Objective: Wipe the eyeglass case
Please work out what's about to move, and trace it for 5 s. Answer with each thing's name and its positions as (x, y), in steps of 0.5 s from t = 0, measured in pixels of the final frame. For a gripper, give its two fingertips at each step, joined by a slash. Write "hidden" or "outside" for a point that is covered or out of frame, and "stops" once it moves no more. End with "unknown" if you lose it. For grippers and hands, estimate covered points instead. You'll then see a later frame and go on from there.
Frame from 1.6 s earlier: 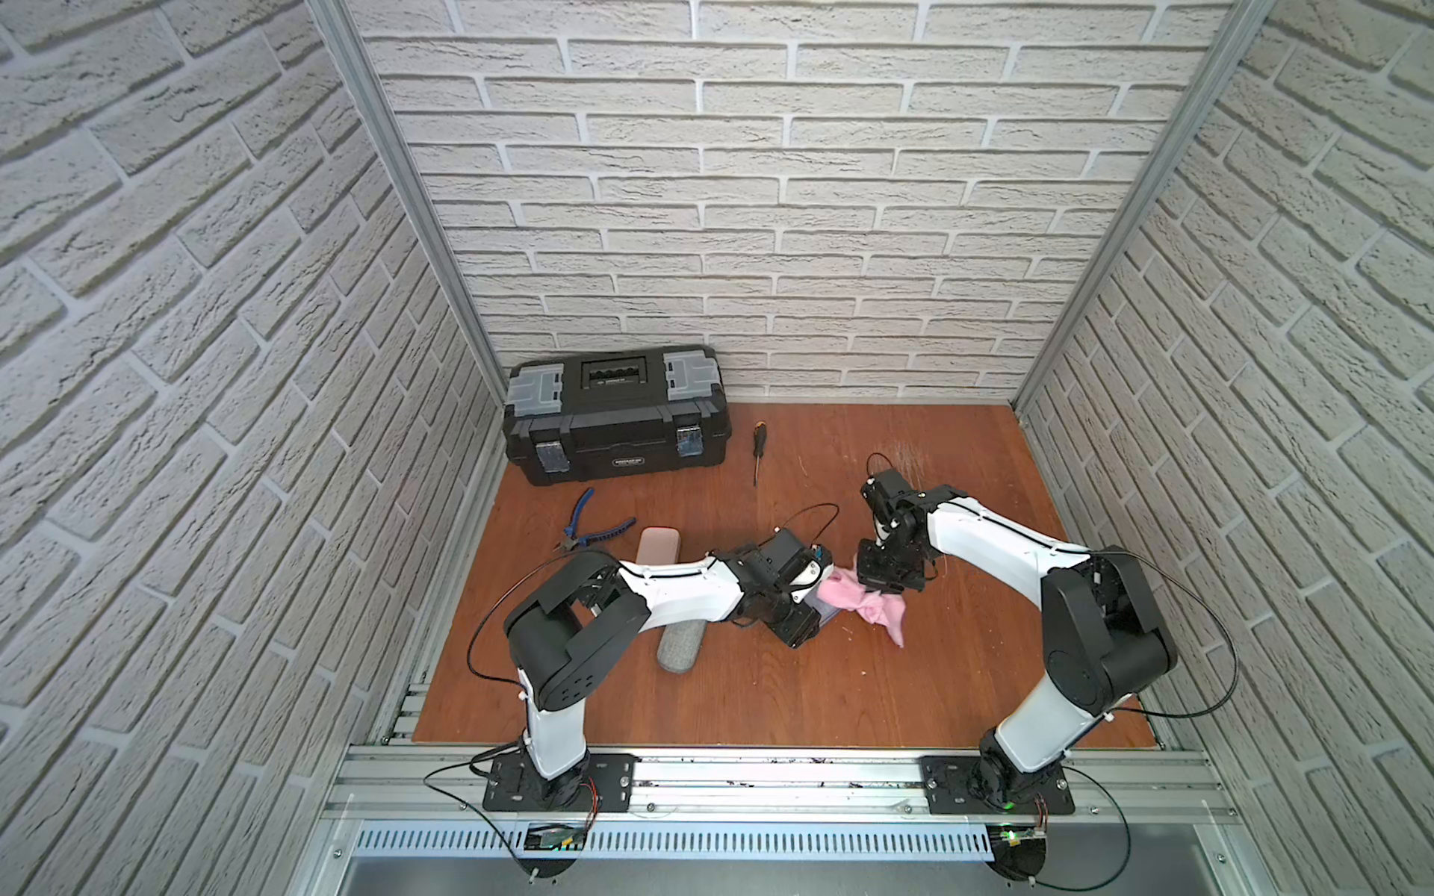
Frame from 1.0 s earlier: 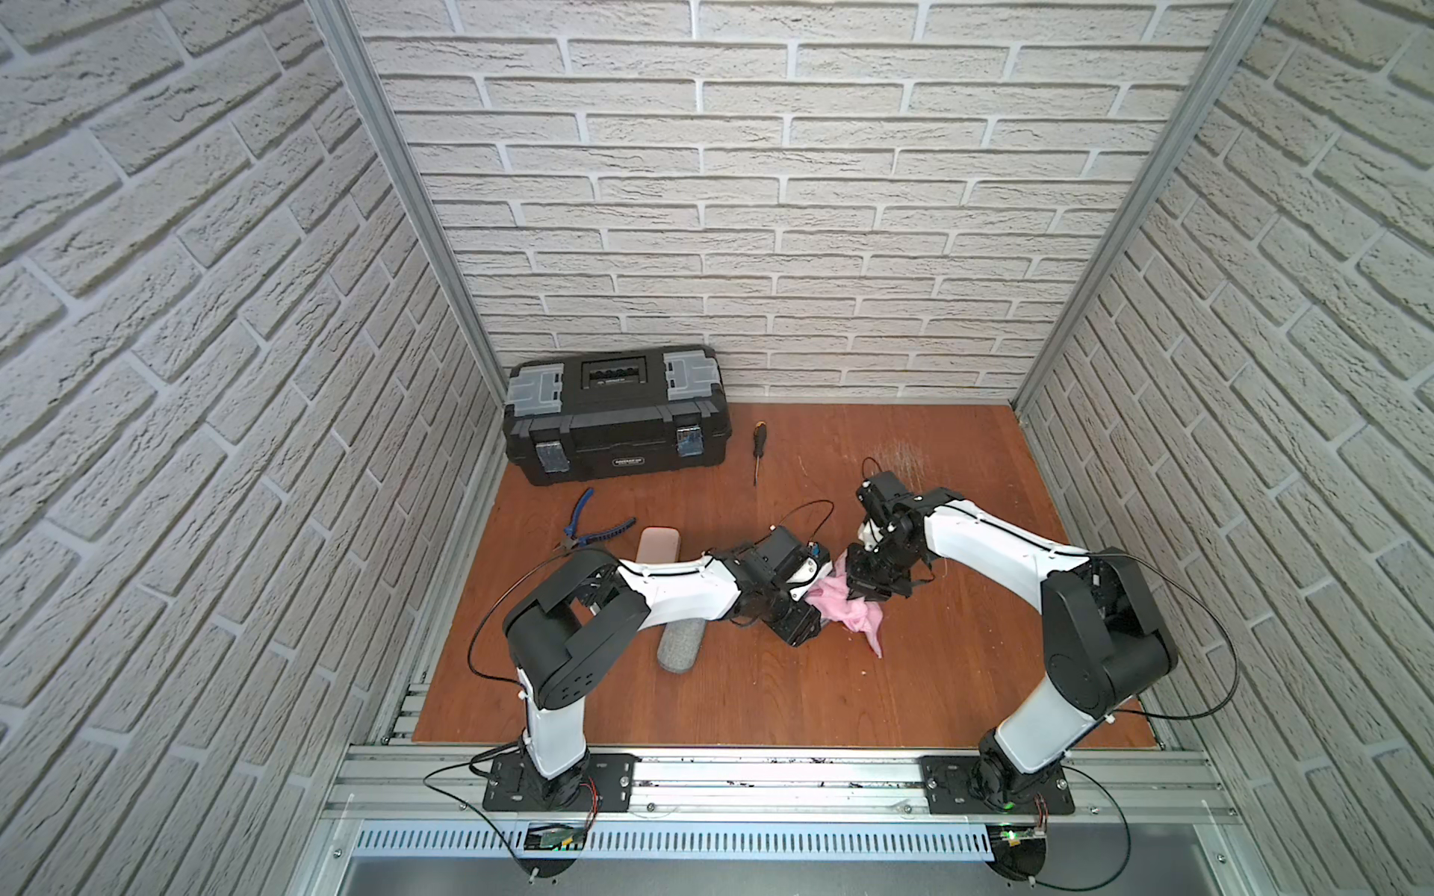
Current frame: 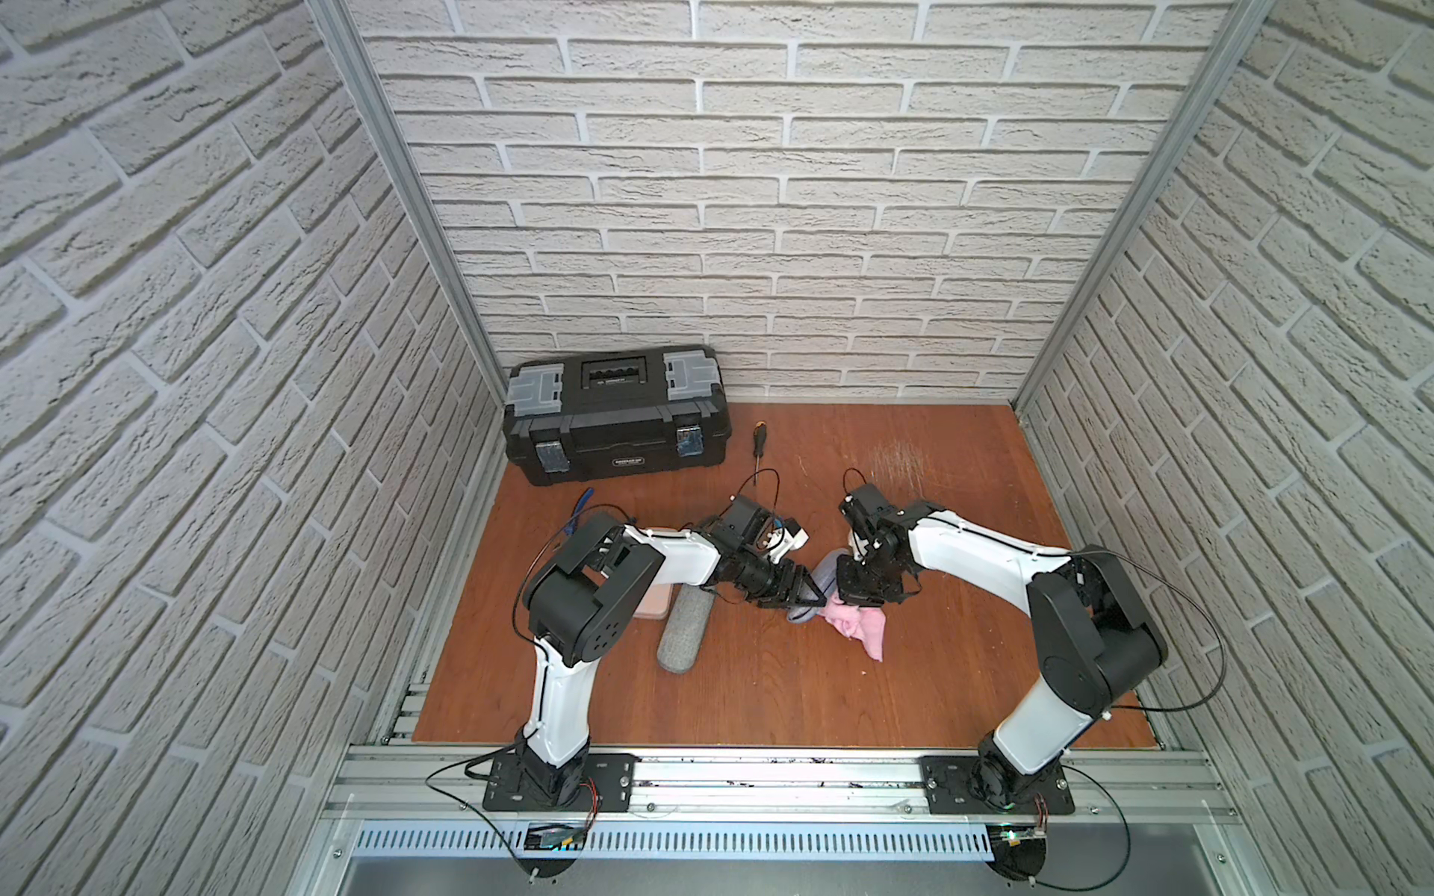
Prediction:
pink cloth: (856, 620) (848, 623) (841, 626) (865, 608) (910, 576) (849, 605) (849, 564) (876, 583) (886, 595) (870, 598) (867, 600)
robot's right gripper: (844, 604)/(849, 605) (835, 604)/(840, 605) (862, 583)/(867, 583) (833, 593)/(837, 595) (906, 554)/(911, 555) (837, 583)/(842, 584) (851, 561)/(855, 564) (845, 586)/(850, 587) (874, 561)/(879, 562) (893, 575)/(898, 576) (870, 588)/(875, 589)

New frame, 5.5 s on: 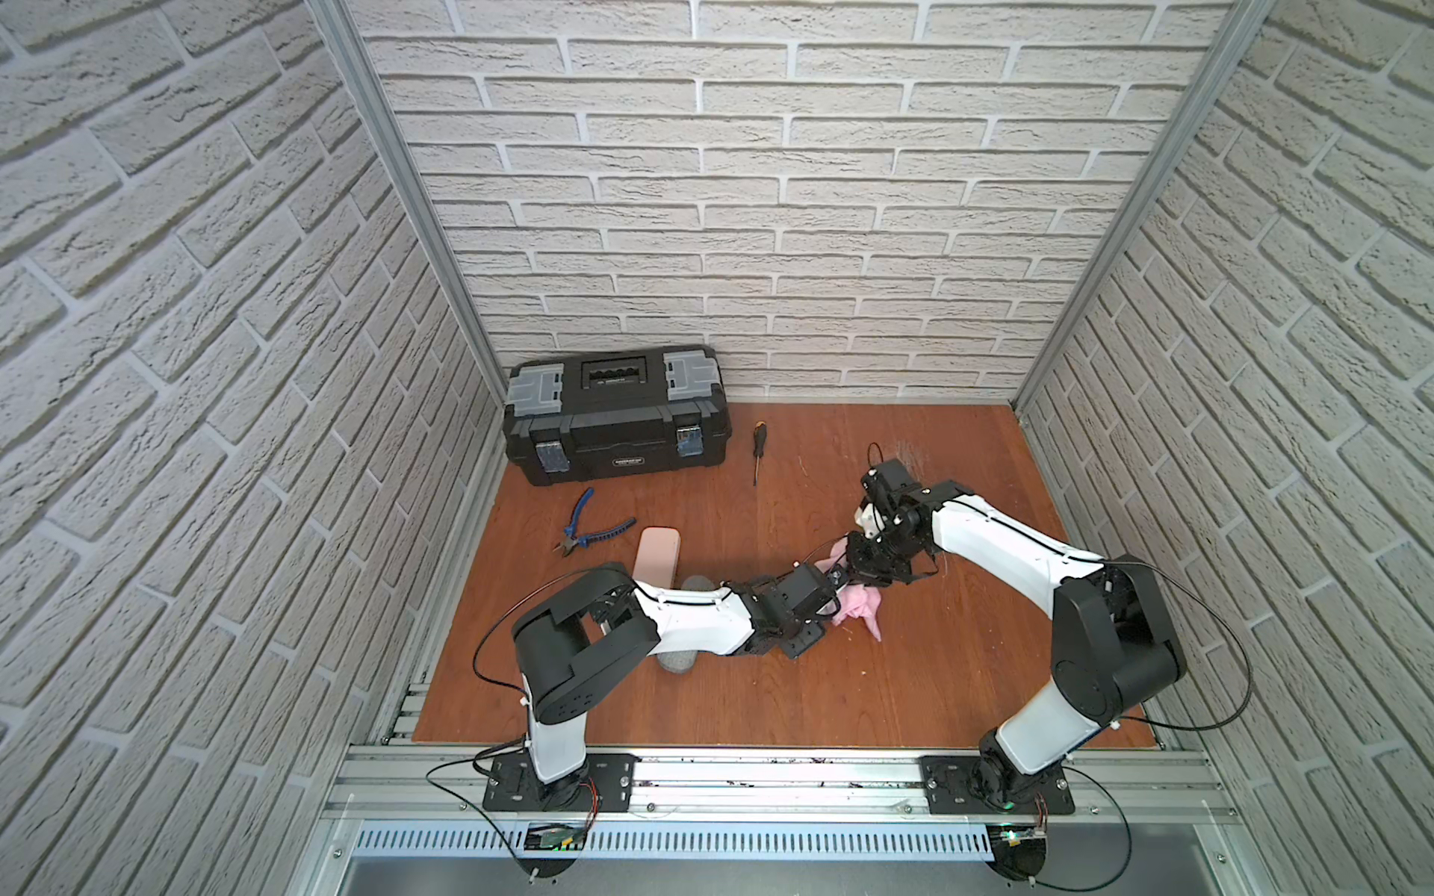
pink cloth: (854, 591) (881, 573) (923, 559) (965, 545) (973, 531) (945, 525) (844, 540) (819, 546) (838, 542) (856, 546) (869, 560)
lavender-blue eyeglass case: (822, 598) (825, 598) (845, 586) (866, 574) (894, 571) (899, 571) (899, 569) (899, 569) (904, 574) (913, 583) (928, 589)
robot's left gripper: (792, 601)/(813, 629) (790, 602)/(811, 631) (788, 605)/(809, 633) (830, 582)/(858, 600) (874, 577)/(913, 589) (865, 584)/(912, 597) (730, 560)/(786, 574) (660, 601)/(717, 604) (664, 624)/(719, 637) (665, 633)/(715, 646) (689, 630)/(730, 642)
robot's right gripper: (849, 581)/(854, 582) (882, 560)/(888, 561) (897, 573)/(901, 575) (978, 532)/(983, 534) (982, 518)/(987, 521) (959, 518)/(964, 521) (851, 536)/(856, 538) (822, 518)/(826, 520) (855, 536)/(859, 537) (877, 536)/(882, 538) (864, 577)/(869, 579)

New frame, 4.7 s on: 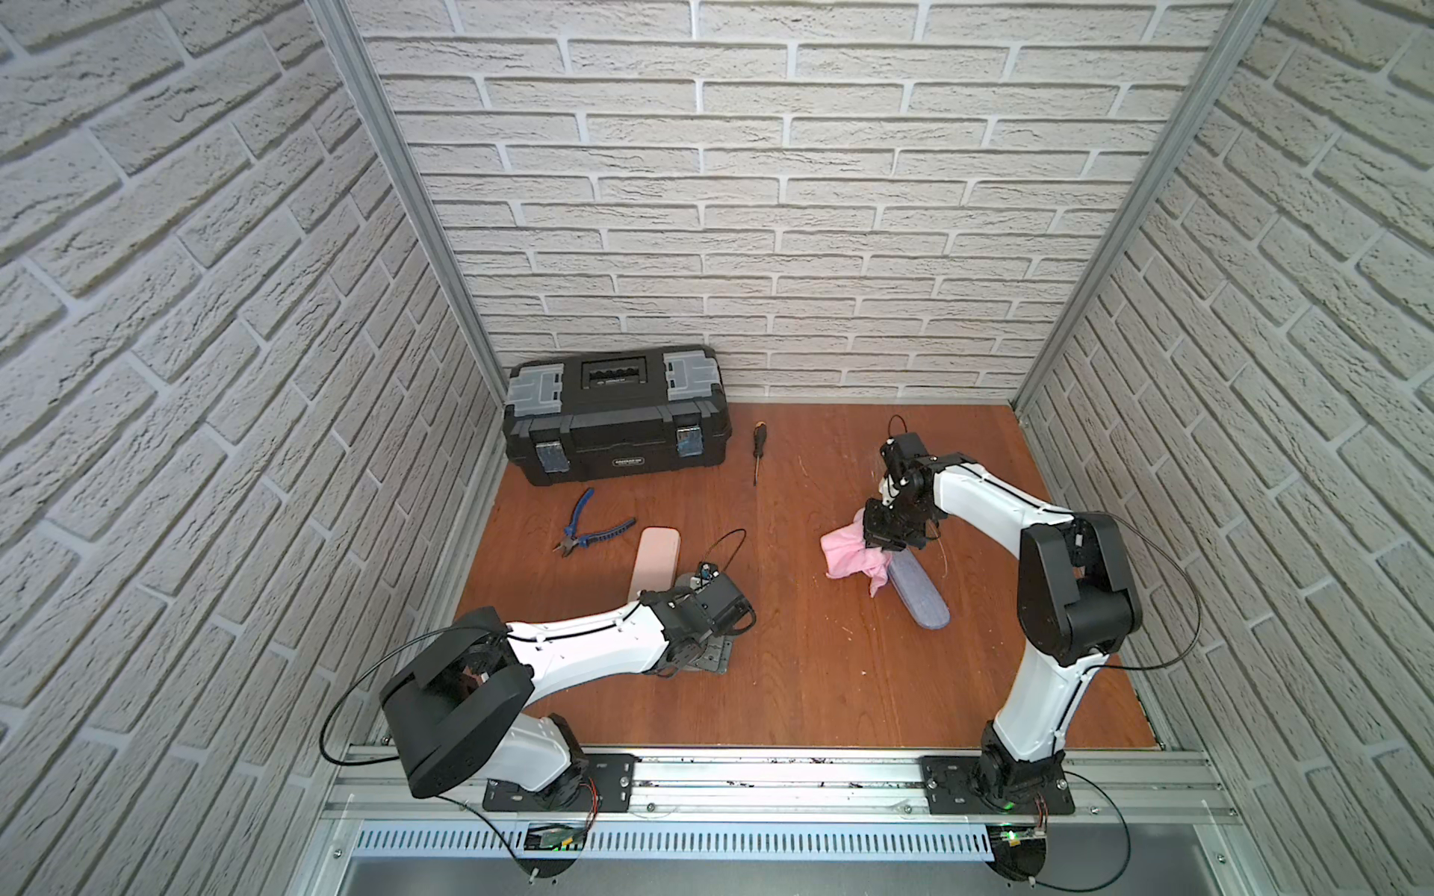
pink cloth: (856, 553) (880, 565) (877, 561) (861, 549) (842, 558) (824, 566) (834, 560) (806, 589) (828, 560) (835, 545) (825, 584)
grey eyeglass case: (686, 627) (726, 619) (752, 610) (771, 602) (771, 595) (771, 587) (775, 587) (769, 595) (769, 571) stops
robot's left gripper: (672, 635)/(718, 646) (707, 622)/(746, 636) (755, 601)/(792, 620) (745, 613)/(787, 646) (743, 610)/(778, 640) (739, 604)/(778, 644) (749, 591)/(789, 624) (746, 603)/(776, 631) (739, 598)/(778, 635) (754, 559)/(797, 588) (735, 582)/(783, 599)
robot's right gripper: (868, 546)/(872, 547) (888, 577)/(893, 578) (905, 555)/(909, 557) (872, 544)/(876, 546) (841, 573)/(845, 574) (825, 563)/(830, 564) (846, 549)/(851, 550) (815, 574)/(820, 575) (832, 542)/(836, 543) (842, 535)/(847, 536) (828, 568)/(833, 569)

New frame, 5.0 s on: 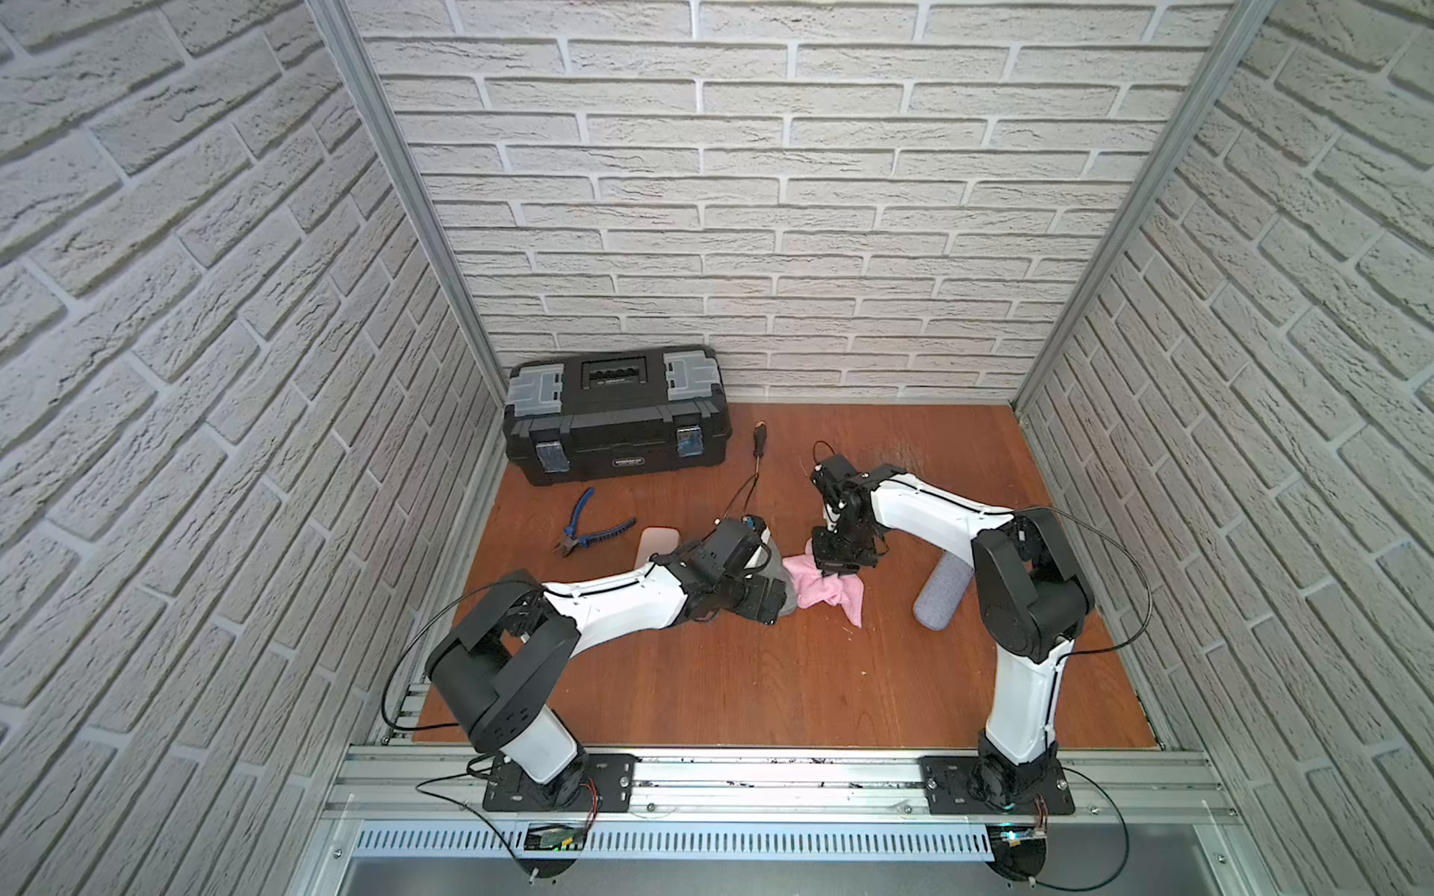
pink cloth: (825, 587) (822, 594) (832, 566) (816, 568) (839, 563) (838, 564) (836, 564) (809, 583) (809, 588) (761, 594) (771, 579)
grey eyeglass case: (766, 571) (764, 573) (762, 580) (767, 591) (776, 601) (778, 607) stops
robot's left gripper: (735, 582)/(783, 599) (728, 587)/(774, 606) (737, 585)/(764, 605) (743, 593)/(768, 616) (749, 608)/(774, 633) (751, 610)/(776, 637) (748, 616)/(771, 644) (747, 618)/(771, 646) (746, 620)/(770, 649) (764, 624)/(784, 654) (766, 628)/(786, 658)
robot's right gripper: (826, 573)/(831, 573) (829, 583)/(834, 583) (844, 545)/(849, 546) (808, 564)/(813, 565) (798, 575)/(803, 576) (826, 551)/(831, 550) (834, 556)/(839, 556) (803, 580)/(808, 581) (800, 597)/(805, 598) (786, 532)/(791, 531) (802, 588)/(807, 589)

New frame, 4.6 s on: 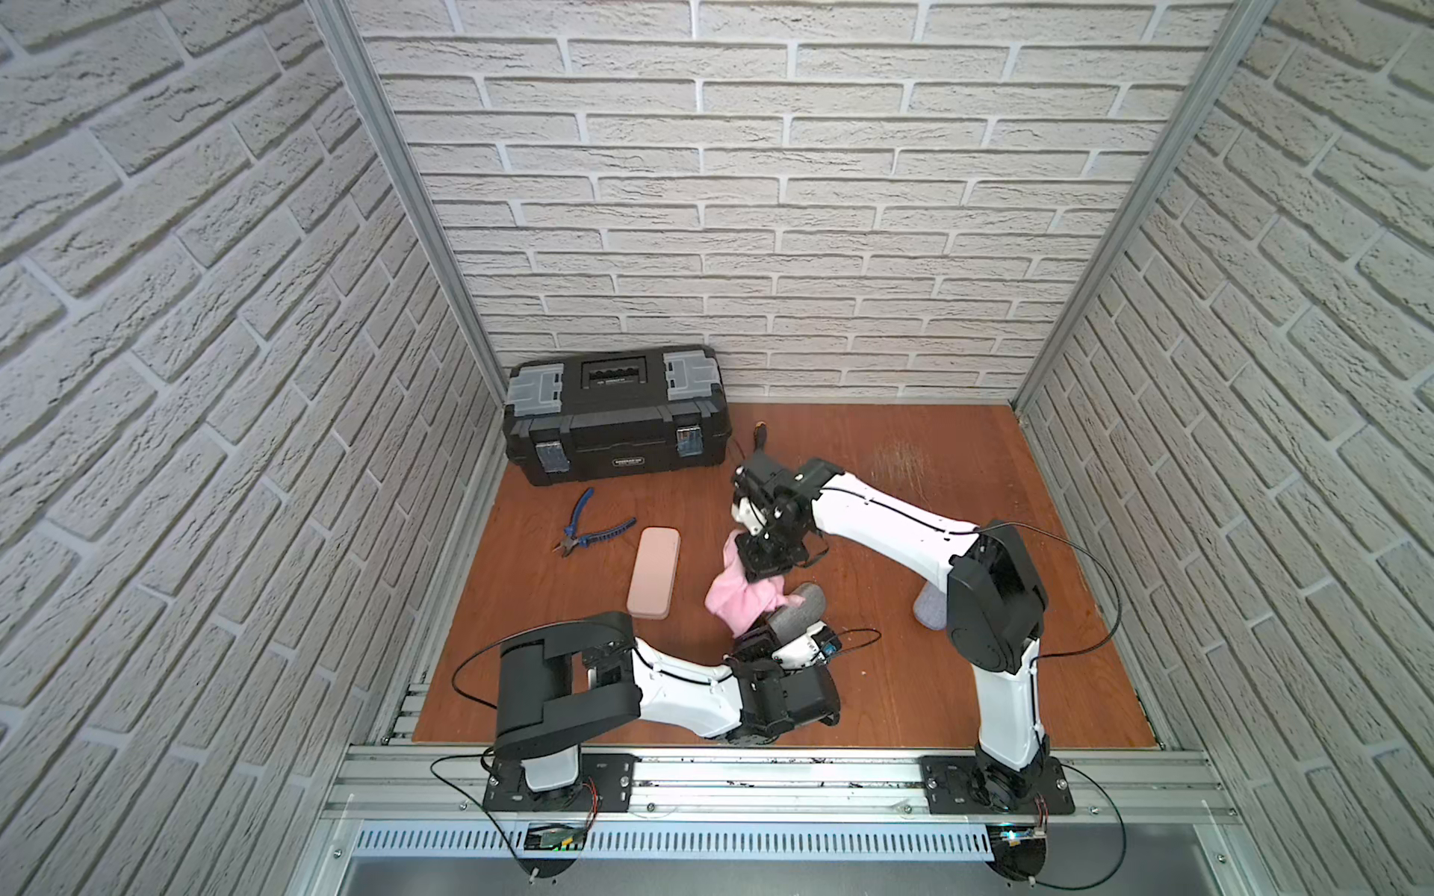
pink cloth: (744, 589) (780, 576) (817, 562) (820, 570) (825, 601) (815, 606) (798, 598) (814, 594) (821, 577) (789, 571) (804, 558)
robot's left gripper: (761, 621)/(780, 651) (758, 625)/(778, 654) (745, 624)/(767, 652) (737, 613)/(764, 637) (743, 619)/(771, 639) (741, 617)/(769, 637) (745, 619)/(773, 639) (741, 623)/(770, 643) (736, 617)/(785, 644) (748, 624)/(797, 648) (695, 571)/(749, 588)
robot's right gripper: (754, 576)/(758, 574) (828, 571)/(833, 572) (784, 585)/(789, 586) (801, 553)/(806, 552) (824, 595)/(829, 594) (783, 632)/(788, 632) (809, 579)/(814, 580) (805, 580)/(810, 580) (832, 584)/(837, 583) (776, 558)/(781, 557) (794, 537)/(799, 537)

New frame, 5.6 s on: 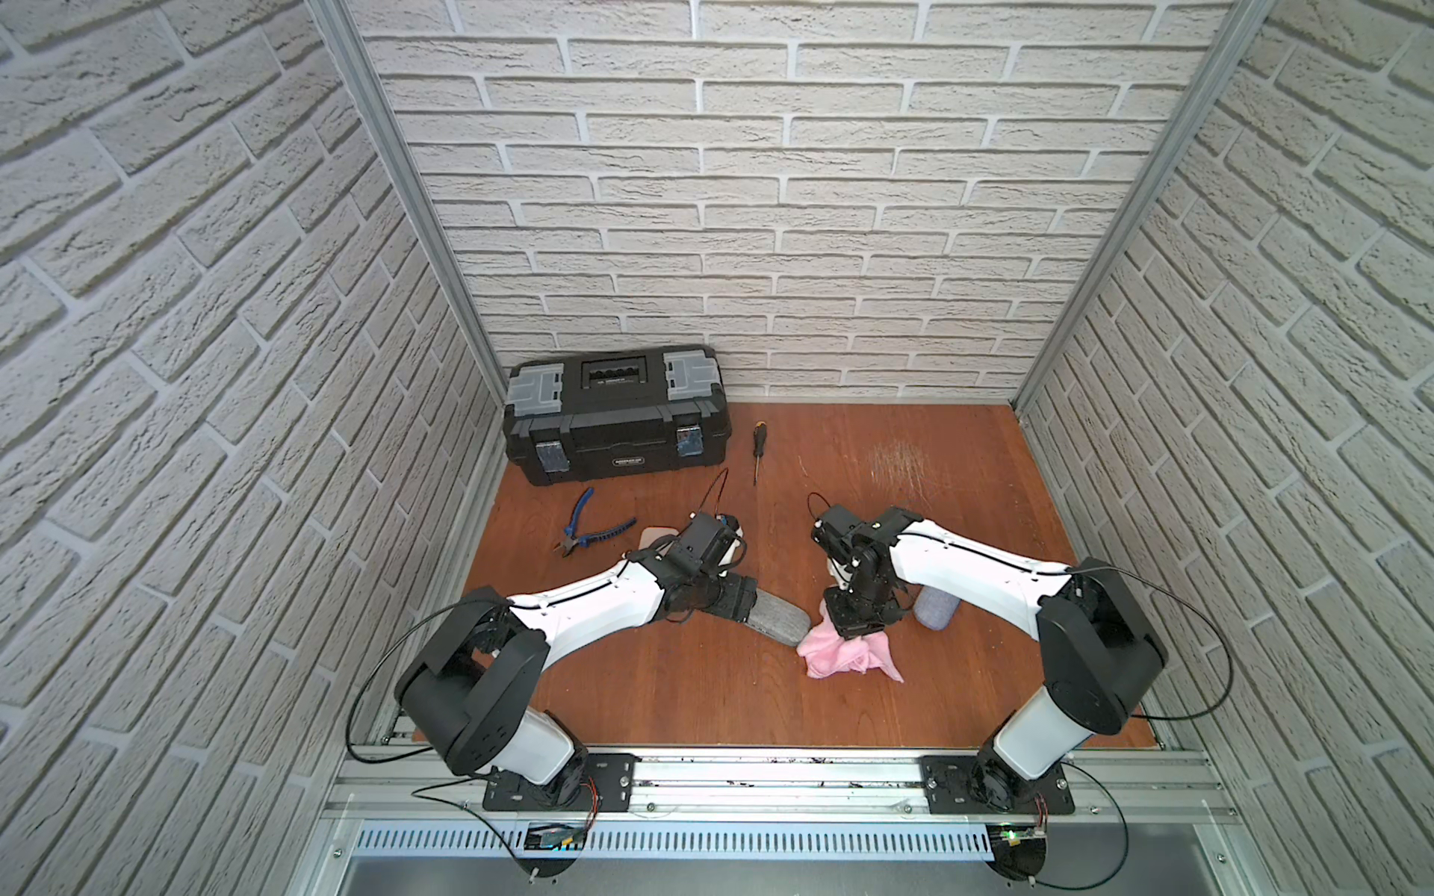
pink cloth: (849, 650) (842, 603) (867, 576) (854, 567) (836, 571) (809, 600) (840, 595) (842, 590) (807, 589) (822, 585) (829, 590)
robot's left gripper: (709, 587)/(753, 599) (727, 604)/(765, 611) (720, 587)/(768, 607) (730, 591)/(772, 623) (738, 607)/(768, 632) (748, 612)/(772, 636) (739, 615)/(764, 640) (739, 620)/(764, 647) (743, 627)/(766, 655) (737, 625)/(761, 652) (729, 624)/(754, 651)
robot's right gripper: (848, 636)/(853, 635) (833, 588)/(838, 587) (860, 558)/(866, 558) (853, 551)/(858, 551) (836, 558)/(842, 559) (815, 588)/(820, 589) (798, 601)/(803, 602) (811, 568)/(816, 568) (845, 553)/(850, 552) (797, 595)/(802, 596) (789, 583)/(795, 583)

